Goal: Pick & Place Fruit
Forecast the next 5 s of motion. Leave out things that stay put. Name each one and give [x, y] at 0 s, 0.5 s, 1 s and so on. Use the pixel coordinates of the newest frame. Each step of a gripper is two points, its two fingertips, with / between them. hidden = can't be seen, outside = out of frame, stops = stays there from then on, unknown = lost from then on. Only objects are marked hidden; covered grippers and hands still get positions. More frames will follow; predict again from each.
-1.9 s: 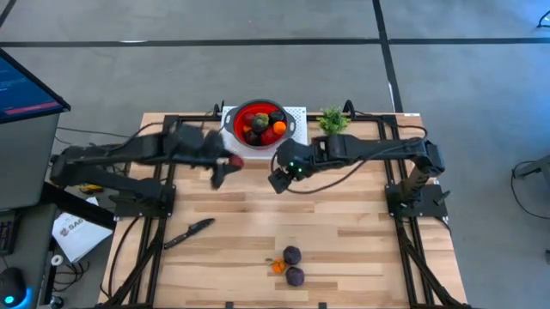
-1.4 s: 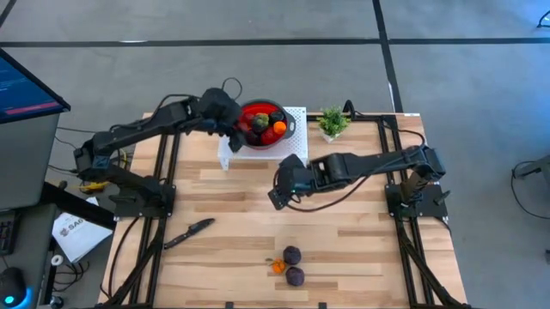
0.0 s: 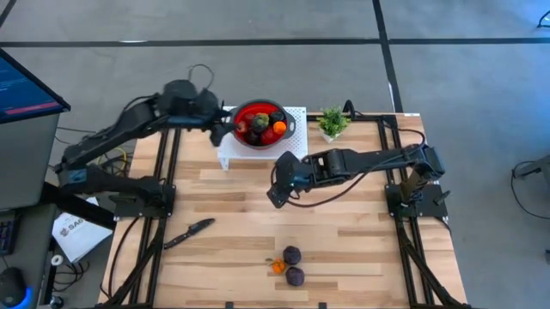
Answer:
dark purple fruit: [292, 255] [292, 255] [292, 255] [292, 255] [292, 253] [265, 195] [252, 120] [254, 103] stops
robot's left gripper: [232, 116]/[239, 127] [211, 132]/[214, 143] [212, 153]/[213, 162] [212, 155]/[213, 163] [212, 155]/[213, 163] [212, 155]/[213, 163] [212, 155]/[213, 163] [214, 150]/[217, 159] stops
robot's right gripper: [272, 188]/[283, 178] [295, 246]/[299, 232] [294, 257]/[298, 244] [291, 263]/[295, 243] [288, 257]/[292, 243] [252, 209]/[260, 197] [245, 111]/[256, 104] [245, 106]/[254, 101] [248, 111]/[257, 105] [248, 108]/[261, 101] [257, 116]/[271, 106]

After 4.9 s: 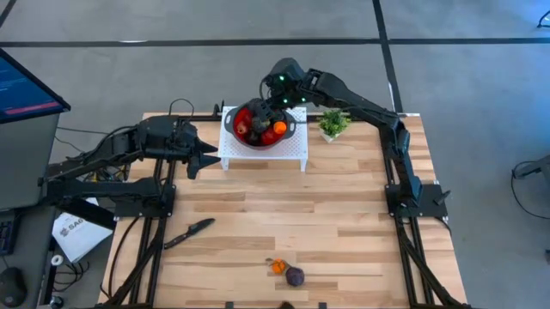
small orange fruit with leaves: [278, 266] [278, 266] hidden hidden [278, 266] [279, 267] [280, 267] [280, 267] [255, 205] hidden [260, 138]
robot's left gripper: [218, 150]/[220, 159] [218, 154]/[220, 163] [218, 164]/[217, 173] [214, 170]/[212, 180] stops
robot's right gripper: [253, 110]/[266, 101] [271, 176]/[284, 164] [271, 267]/[287, 258] [270, 261]/[286, 256] [273, 260]/[282, 256] [276, 266]/[283, 263] [278, 265]/[283, 262] [276, 259]/[276, 259] [259, 190]/[260, 190] [255, 134]/[256, 134] [265, 134]/[267, 134]

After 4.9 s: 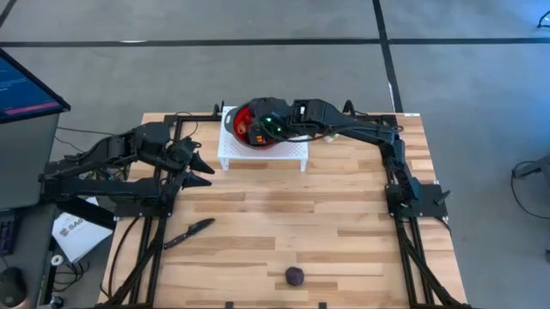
dark purple fruit: [295, 276] [295, 276] [295, 276] [295, 276] [295, 276] [295, 276] [294, 276] [280, 264] [242, 209] [224, 154] [225, 149]
robot's left gripper: [214, 174]/[211, 184] [214, 173]/[211, 184] [214, 173]/[211, 184] [214, 174]/[211, 184] [214, 174]/[211, 184] [215, 174]/[212, 184] [215, 174]/[212, 185] [215, 174]/[212, 185] [217, 180]/[207, 193] [219, 134]/[217, 165] [235, 126]/[235, 159]
robot's right gripper: [264, 133]/[266, 133] [265, 136]/[270, 135] [264, 128]/[277, 127] [271, 175]/[281, 169] [284, 272]/[291, 267] [286, 283]/[306, 273] [284, 280]/[303, 270] [273, 267]/[285, 259] [236, 214]/[243, 202] [220, 158]/[223, 144] [221, 145]/[222, 132]

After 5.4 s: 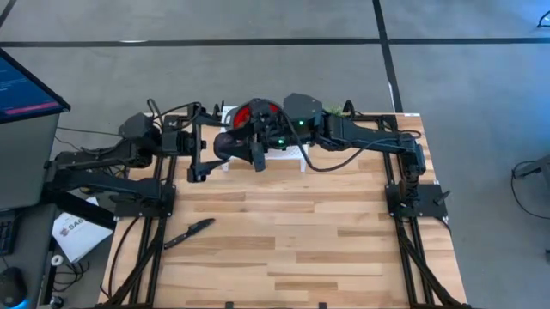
dark purple fruit: [225, 146] [226, 148] [232, 154] [233, 155] [243, 135] [248, 134] stops
robot's left gripper: [229, 124]/[229, 157] [229, 130]/[228, 158] [239, 144]/[236, 165] [236, 150]/[237, 167] [246, 127]/[253, 140] [249, 125]/[257, 138] [239, 117]/[248, 135] [201, 175]/[207, 190] [166, 219]/[177, 231] [172, 224]/[182, 236] [176, 230]/[186, 240]
robot's right gripper: [221, 149]/[223, 137] [220, 152]/[222, 140] [231, 165]/[237, 151] [276, 202]/[284, 183] [279, 235]/[289, 219] [281, 239]/[293, 223] [304, 226]/[315, 209] [311, 186]/[322, 174] [300, 175]/[310, 163] stops

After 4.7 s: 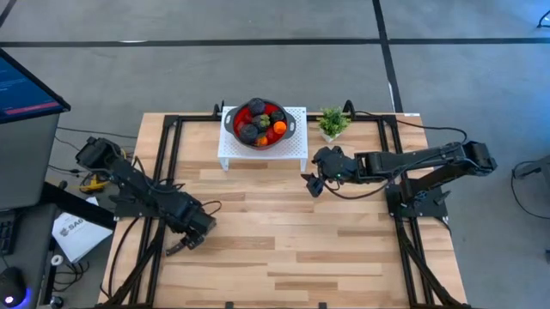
black knife: [191, 239] [194, 236] [194, 236] [207, 210] [220, 185] [233, 159] [228, 153] [222, 147] [238, 141] [286, 135] [312, 132]
robot's left gripper: [176, 230]/[185, 241] [177, 232]/[188, 240] [179, 238]/[190, 247] [187, 239]/[192, 243] [209, 227]/[212, 229] [240, 171]/[238, 174] [233, 154]/[229, 157] [230, 156]/[226, 160] [232, 152]/[226, 159] [239, 155]/[232, 166] [239, 156]/[234, 166]
robot's right gripper: [301, 175]/[311, 162] [301, 175]/[311, 162] [301, 176]/[310, 163] [301, 175]/[310, 162] [302, 172]/[310, 159] [281, 179]/[282, 167] [234, 180]/[242, 165] [226, 179]/[233, 168] [232, 171]/[235, 167] [284, 134]/[289, 131] [317, 158]/[321, 156]

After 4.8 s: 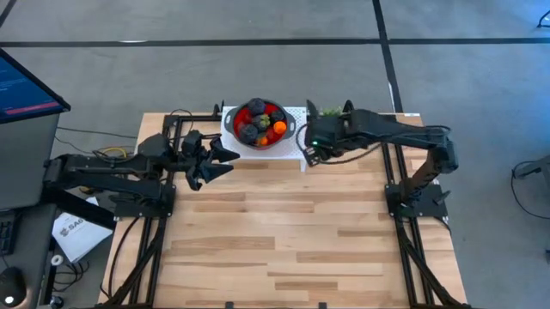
black knife: [315, 131] [306, 134] [297, 136] stops
robot's left gripper: [239, 156]/[233, 166] [239, 156]/[233, 166] [239, 156]/[233, 166] [240, 156]/[234, 166] [240, 156]/[233, 166] [240, 156]/[234, 166] [241, 148]/[239, 157] [239, 139]/[239, 147] stops
robot's right gripper: [322, 148]/[327, 146] [302, 158]/[307, 156] [296, 156]/[302, 155] [295, 150]/[301, 148] [311, 168]/[316, 164] [316, 185]/[316, 185] [333, 172]/[333, 169] [336, 197]/[335, 194] [355, 178]/[354, 174] [360, 174]/[360, 171] [349, 179]/[348, 176]

